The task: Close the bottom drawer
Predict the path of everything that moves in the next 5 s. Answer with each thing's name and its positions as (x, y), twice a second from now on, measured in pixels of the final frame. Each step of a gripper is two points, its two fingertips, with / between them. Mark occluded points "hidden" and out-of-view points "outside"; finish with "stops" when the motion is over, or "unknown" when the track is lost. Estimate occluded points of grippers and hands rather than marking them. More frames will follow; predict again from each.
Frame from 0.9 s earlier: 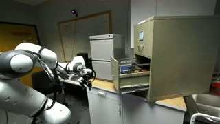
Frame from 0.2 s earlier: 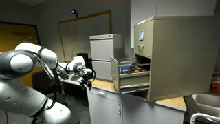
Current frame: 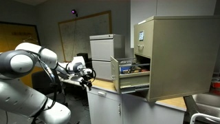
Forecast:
olive metal file drawer: (133, 74) (133, 74) (133, 74) (133, 74) (133, 74) (141, 73) (149, 73) (156, 72) (159, 72) stops
gripper: (90, 90)/(84, 89) (91, 88)/(85, 87) (94, 84)/(89, 84) (102, 77)/(101, 77) (112, 69)/(112, 69) (121, 70)/(121, 70) (134, 71)/(133, 71) (144, 70)/(144, 70) (151, 69)/(151, 69) (154, 70)/(154, 71) (154, 74)/(154, 74)

